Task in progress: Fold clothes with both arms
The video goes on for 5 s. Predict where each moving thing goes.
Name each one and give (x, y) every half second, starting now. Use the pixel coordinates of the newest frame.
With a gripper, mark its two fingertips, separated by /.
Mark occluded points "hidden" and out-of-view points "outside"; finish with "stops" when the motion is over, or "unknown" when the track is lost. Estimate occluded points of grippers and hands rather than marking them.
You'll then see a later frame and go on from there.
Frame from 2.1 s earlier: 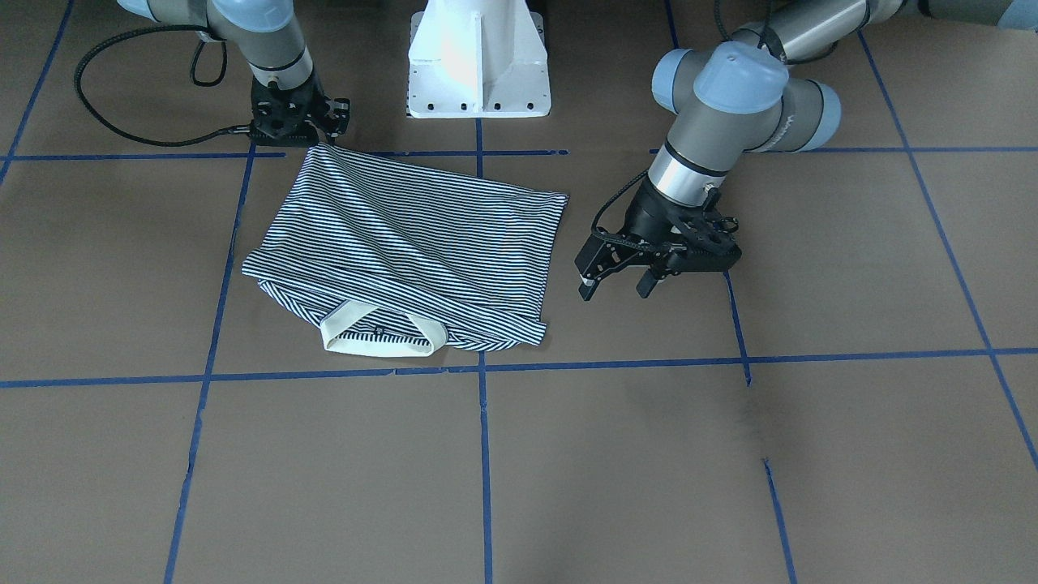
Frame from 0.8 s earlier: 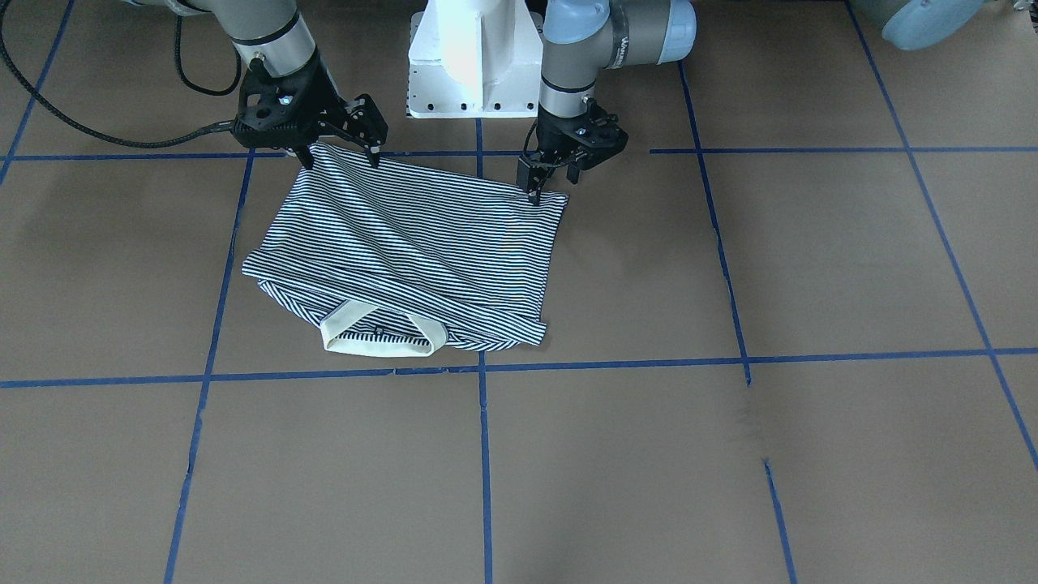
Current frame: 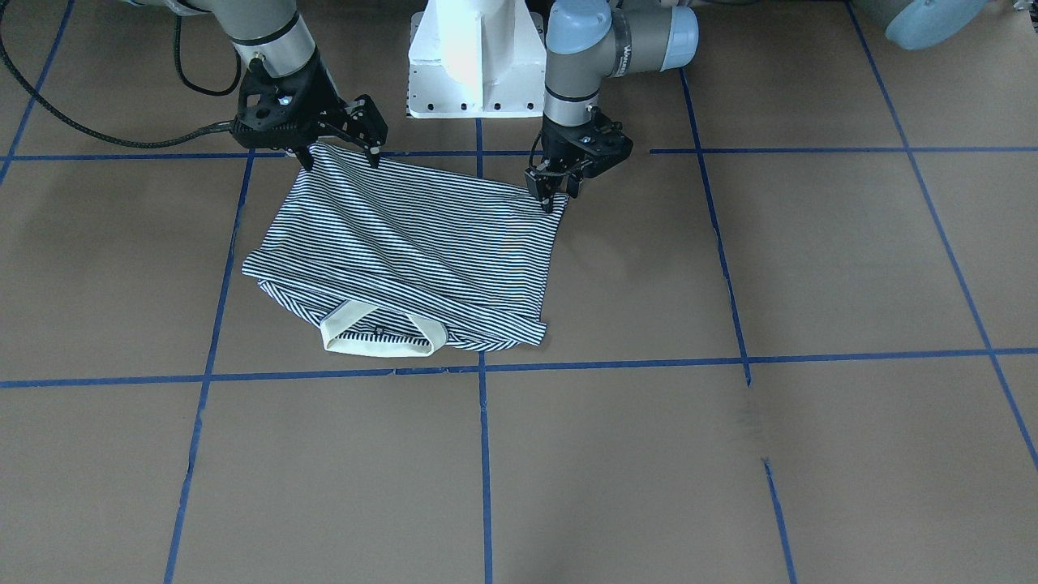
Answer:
striped shirt with white collar: (410, 253) (410, 253) (430, 266) (453, 280) (471, 302) (483, 333) (488, 336) stops
robot's left gripper: (571, 196)/(545, 211) (559, 205)/(556, 207) (566, 217)/(565, 218) (605, 271)/(604, 272) (621, 364)/(620, 364) (593, 445)/(591, 445) (597, 460)/(572, 465) (637, 457)/(578, 465) (665, 372)/(607, 374) (658, 305)/(600, 302) (662, 301)/(605, 299)
robot's right gripper: (375, 165)/(314, 168) (374, 166)/(314, 169) (372, 168)/(312, 171) (372, 169)/(312, 171) (373, 167)/(313, 169) (376, 167)/(316, 170) (376, 169)/(315, 173) (376, 189)/(314, 191) (401, 241)/(340, 242) (437, 234)/(379, 235) (446, 224)/(392, 226)

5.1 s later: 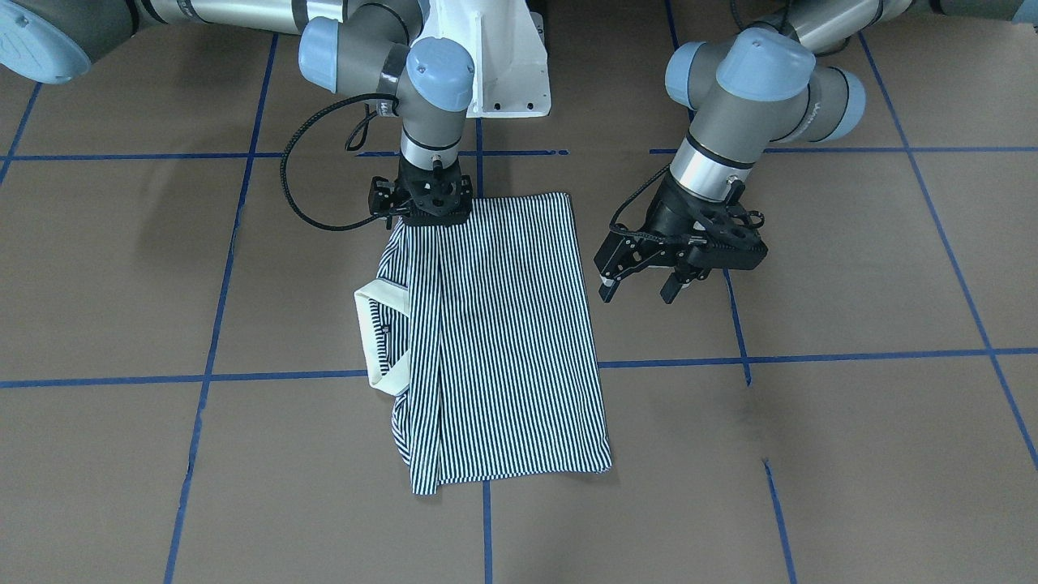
robot's left gripper: (662, 301)/(605, 299) (661, 302)/(605, 300) (660, 303)/(604, 301) (650, 300)/(594, 297) (635, 292)/(580, 289) stops
robot's right gripper: (444, 224)/(391, 227) (436, 228)/(383, 231) (425, 226)/(373, 228) (395, 230)/(341, 233) (347, 224)/(288, 229) (416, 241)/(358, 249) (431, 250)/(377, 259) (420, 252)/(367, 260) (412, 252)/(359, 259) (379, 260)/(324, 265) (379, 254)/(321, 259)

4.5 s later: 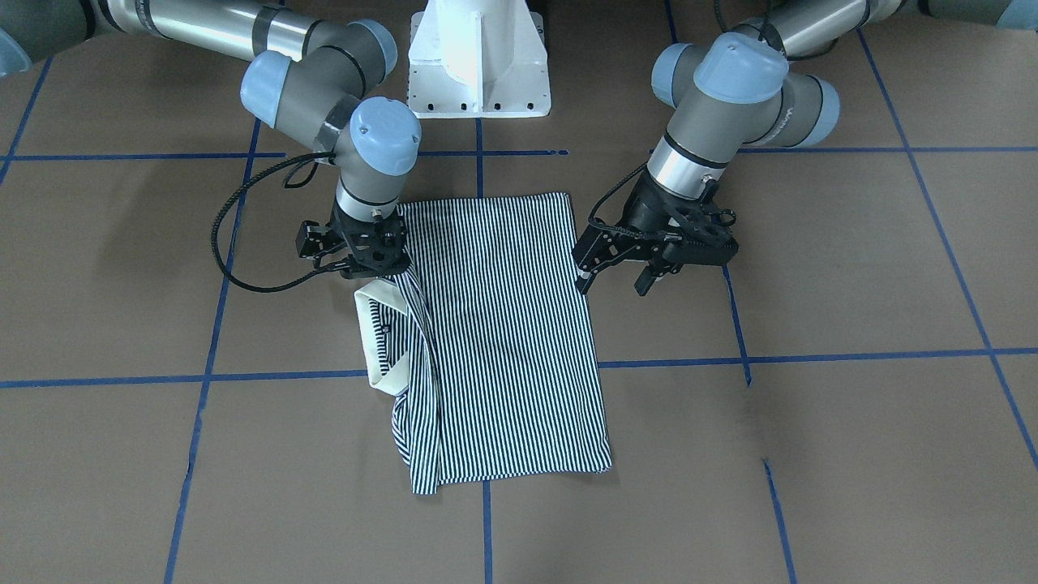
robot's right gripper: (375, 259)/(320, 265) (383, 253)/(325, 259) (422, 266)/(366, 274) (429, 278)/(374, 287) (423, 280)/(368, 289) (402, 288)/(346, 296) (350, 278)/(289, 287) (404, 286)/(345, 296) (436, 310)/(378, 322) (425, 316)/(368, 326) (418, 316)/(361, 326)

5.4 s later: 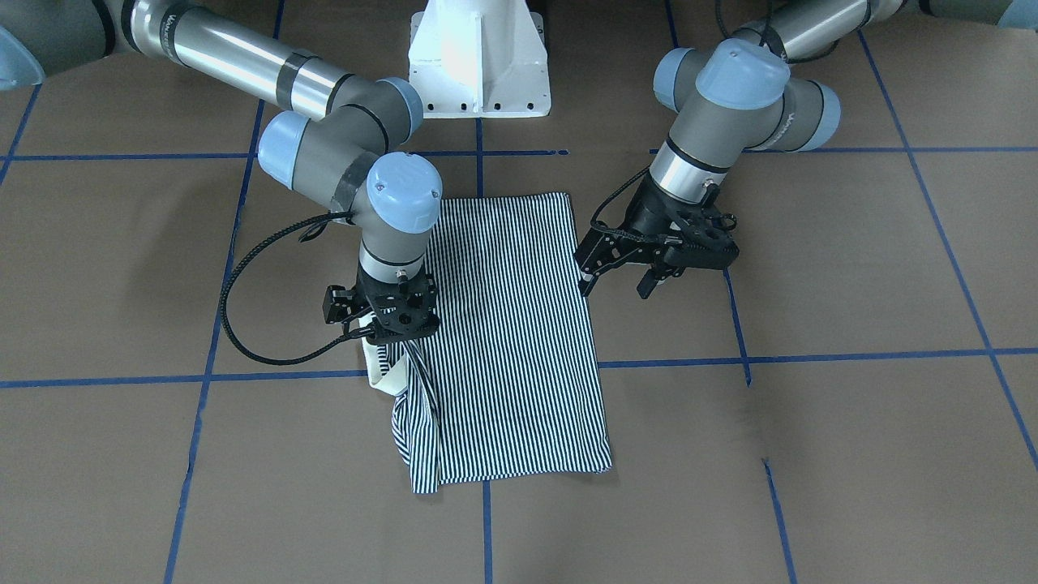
robot's left gripper: (638, 296)/(583, 293) (635, 296)/(581, 293) (635, 294)/(580, 290) (644, 298)/(588, 293) (653, 298)/(597, 293) (656, 299)/(600, 293) (656, 299)/(600, 293) (655, 298)/(599, 293) (632, 280)/(581, 283) (595, 227)/(551, 243) (581, 197)/(541, 219)
robot's right gripper: (405, 321)/(347, 330) (351, 330)/(289, 339) (391, 338)/(327, 350) (437, 368)/(375, 380) (436, 373)/(378, 386) (431, 373)/(374, 387) (376, 400)/(314, 417) (317, 422)/(244, 445) (367, 365)/(296, 381) (376, 308)/(310, 315) (381, 302)/(315, 308)

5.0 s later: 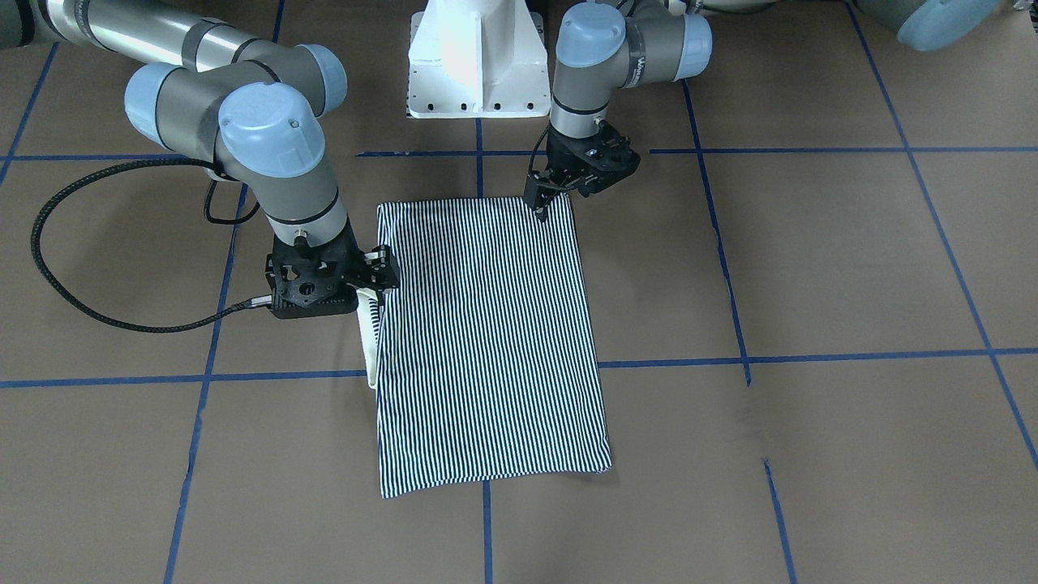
robot's left gripper: (581, 197)/(541, 219) (583, 197)/(545, 220) (578, 199)/(544, 220) (559, 208)/(548, 214) (552, 209)/(550, 210) (554, 208)/(552, 208) stops
robot's right gripper: (380, 302)/(315, 308) (382, 301)/(317, 307) (383, 300)/(317, 307) (380, 302)/(315, 308) (379, 301)/(314, 307) (412, 273)/(353, 268) (437, 250)/(387, 233) (431, 240)/(383, 222) (439, 237)/(396, 212) (452, 242)/(417, 211) (451, 240)/(417, 208)

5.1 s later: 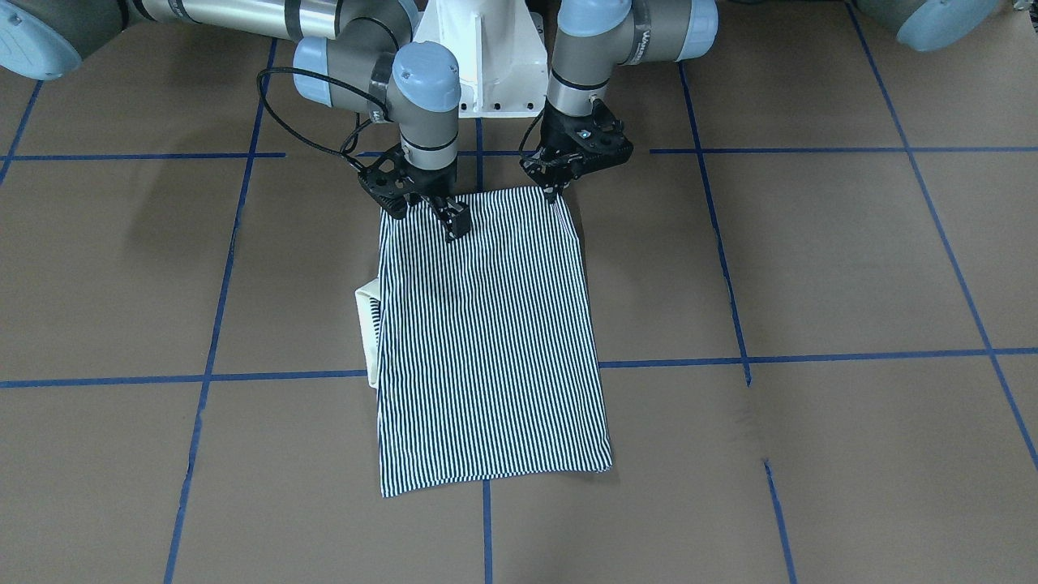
striped shirt with white collar: (487, 341) (487, 341) (487, 341) (487, 341) (487, 341) (487, 341) (487, 341) (487, 340) (487, 339) (491, 322) (495, 305)
robot's left gripper: (552, 201)/(550, 201) (552, 200)/(550, 201) (551, 200)/(550, 200) (551, 200)/(549, 200) (551, 199)/(549, 200) (550, 199)/(549, 200) (551, 199)/(549, 200) (549, 198)/(547, 199) (549, 199)/(547, 199) (549, 197)/(547, 198) (550, 174)/(548, 175)
robot's right gripper: (450, 240)/(416, 207) (447, 231)/(413, 198) (449, 230)/(414, 197) (451, 231)/(416, 199) (451, 232)/(416, 200) (447, 233)/(416, 204) (444, 233)/(418, 209) (443, 233)/(423, 215) (435, 228)/(433, 226) (437, 228)/(435, 227) (446, 201)/(444, 200)

